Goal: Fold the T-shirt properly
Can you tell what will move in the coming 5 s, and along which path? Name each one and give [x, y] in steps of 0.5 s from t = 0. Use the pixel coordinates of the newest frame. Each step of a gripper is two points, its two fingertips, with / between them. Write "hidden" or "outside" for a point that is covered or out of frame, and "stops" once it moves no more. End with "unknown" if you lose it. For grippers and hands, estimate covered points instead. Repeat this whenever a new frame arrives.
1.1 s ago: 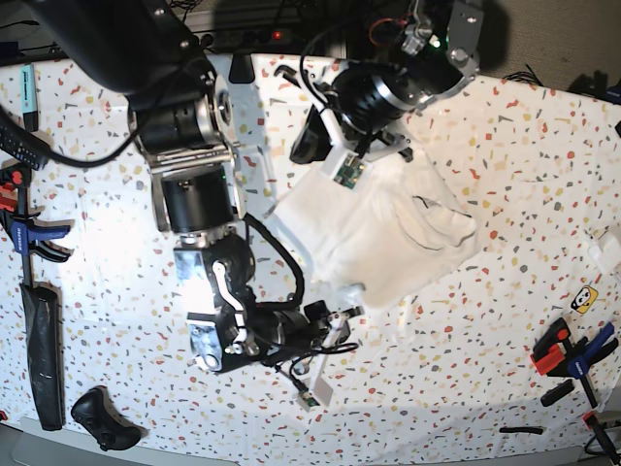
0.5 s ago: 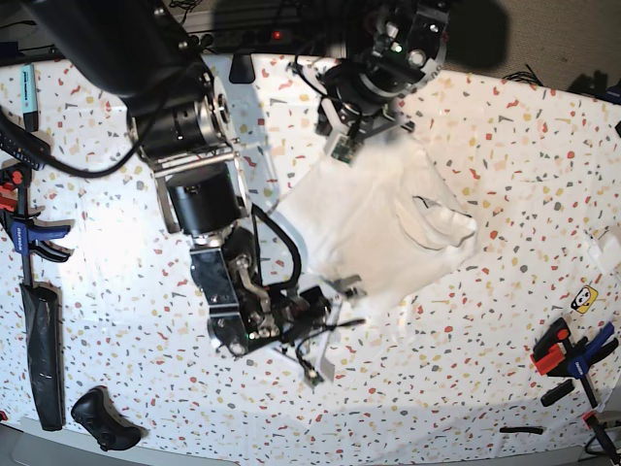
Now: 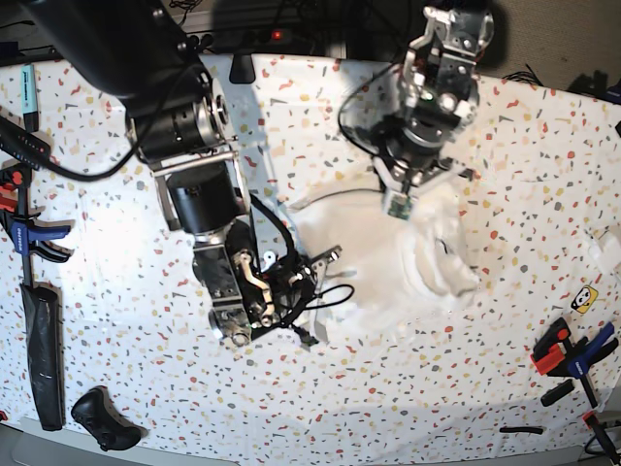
white T-shirt: [386, 254] [393, 285] [391, 299] [390, 299] [395, 301] [404, 311] [410, 314] [415, 316] [415, 326] [409, 342] [405, 342]
robot's left gripper: [378, 190]/[378, 190] [392, 240]/[391, 240] [401, 258]/[401, 258] [402, 252]/[402, 252] [398, 256]/[397, 256] [434, 316]/[434, 316] [484, 298]/[484, 298] [422, 233]/[422, 233] [400, 241]/[400, 241] [441, 306]/[441, 306] [482, 316]/[481, 316]
robot's right gripper: [327, 281]/[327, 281] [343, 266]/[343, 266] [311, 304]/[311, 304] [298, 374]/[297, 374] [338, 305]/[338, 305] [381, 279]/[380, 279] [379, 286]/[379, 286] [381, 301]/[380, 301] [383, 294]/[383, 294] [377, 281]/[377, 281] [345, 327]/[345, 327]

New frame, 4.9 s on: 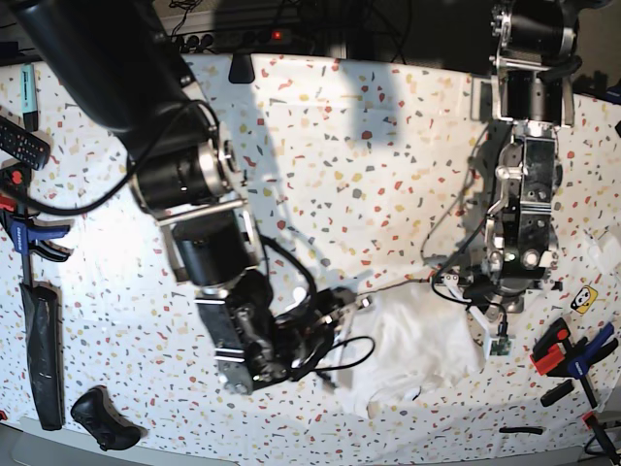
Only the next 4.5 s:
robot's left gripper: [479, 308]/[479, 308] [496, 283]/[496, 283] [528, 232]/[528, 232] [524, 172]/[524, 172] [516, 94]/[515, 94] [509, 41]/[509, 41] [498, 12]/[498, 12] [483, 6]/[483, 6] outside outside
robot's right gripper: [367, 313]/[367, 313] [257, 407]/[256, 407] [235, 296]/[234, 296] [234, 190]/[234, 191] [241, 90]/[241, 91] [244, 14]/[244, 15] outside outside outside [215, 27]/[215, 27]

